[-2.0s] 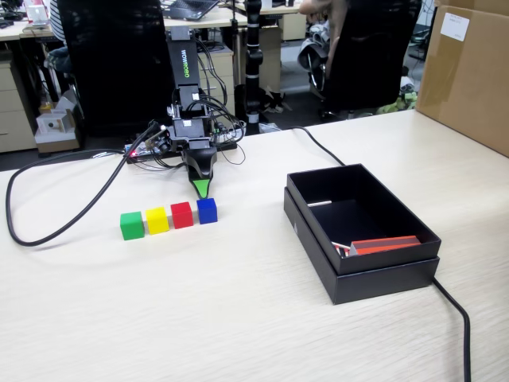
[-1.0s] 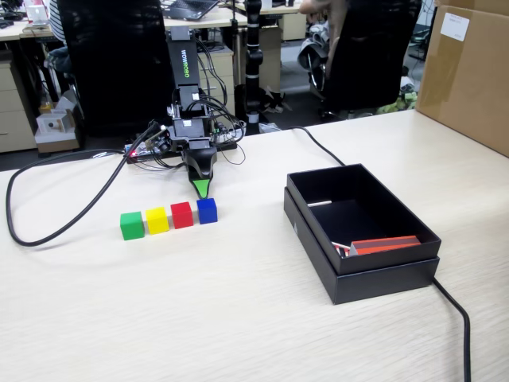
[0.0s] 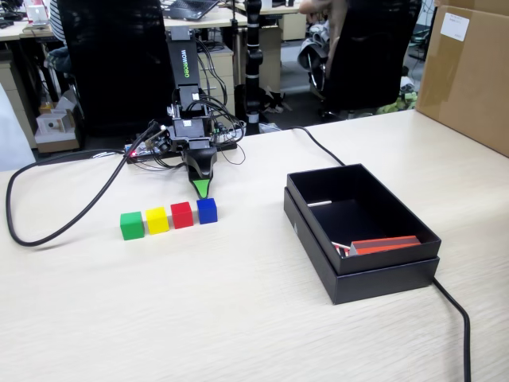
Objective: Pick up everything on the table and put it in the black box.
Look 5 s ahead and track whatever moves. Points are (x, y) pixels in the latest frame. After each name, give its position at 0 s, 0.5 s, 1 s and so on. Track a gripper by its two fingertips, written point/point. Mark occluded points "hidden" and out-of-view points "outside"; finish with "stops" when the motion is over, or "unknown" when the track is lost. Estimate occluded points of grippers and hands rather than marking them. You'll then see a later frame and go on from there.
green cube: (132, 225) (132, 225) (132, 225) (132, 225) (132, 225) (148, 217) (227, 175) (348, 201) (339, 219) stops
black robot gripper: (204, 179)/(204, 198) (204, 179)/(204, 198) (204, 183)/(199, 189) (149, 189)/(152, 181) (118, 217)/(127, 202) (144, 225)/(148, 214) (230, 179)/(217, 180) (359, 204)/(336, 199) (354, 201)/(321, 208) (233, 156)/(215, 160) (206, 187)/(194, 182)

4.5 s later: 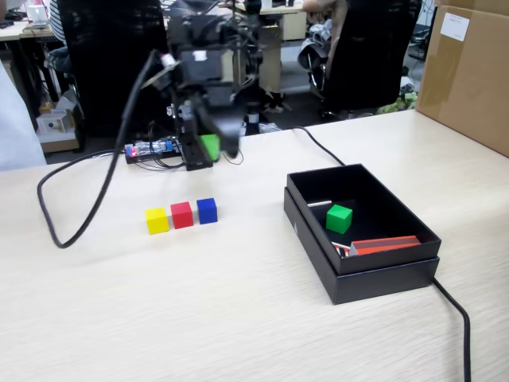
yellow cube: (157, 220) (157, 220) (157, 220) (151, 218) (136, 211) (204, 207) (273, 203) (326, 200) (320, 203) (314, 205) (314, 205)
black robot gripper: (233, 156)/(215, 160) (206, 187)/(194, 182) (179, 218)/(174, 205) (156, 232)/(156, 216) (137, 222)/(141, 209) (211, 204)/(204, 197) (285, 186)/(268, 184) (331, 172)/(308, 174) (264, 171)/(250, 171) (197, 171)/(193, 169) (188, 200)/(186, 193)

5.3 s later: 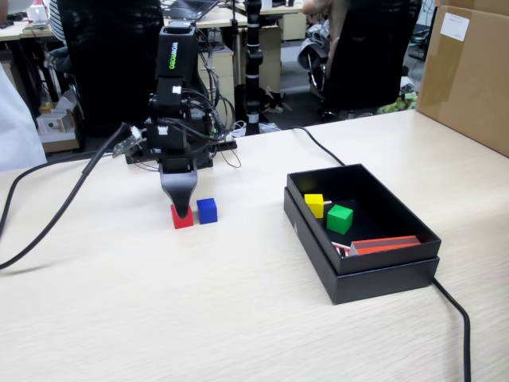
red cube: (182, 215) (172, 207) (253, 167) (323, 163) (333, 188) (335, 204) stops
blue cube: (207, 211) (207, 211) (207, 211) (207, 211) (207, 211) (207, 211) (207, 211) (207, 211) (207, 210) (206, 210) (258, 170)
black robot gripper: (182, 217)/(181, 207) (167, 218)/(170, 206) (255, 177)/(244, 176) (332, 171)/(312, 171) (347, 188)/(321, 188) (336, 182)/(304, 188) (252, 154)/(230, 159) (213, 199)/(202, 189) (206, 214)/(200, 203) (204, 220)/(201, 207) (260, 179)/(249, 176)

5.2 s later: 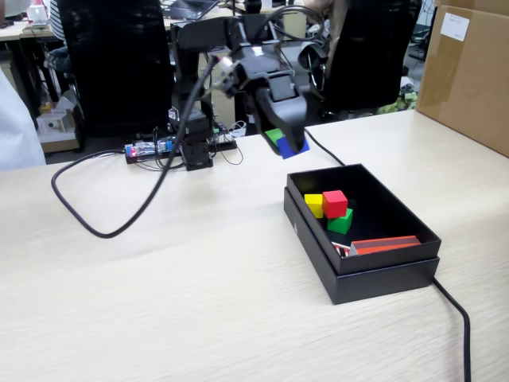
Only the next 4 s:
blue cube: (292, 144) (320, 177) (342, 195) (352, 203) stops
black robot gripper: (298, 150)/(282, 154) (328, 186)/(310, 178) (330, 179)/(306, 179) (280, 159)/(259, 162) (215, 167)/(206, 166) (203, 180)/(199, 186) (203, 180)/(201, 199) stops

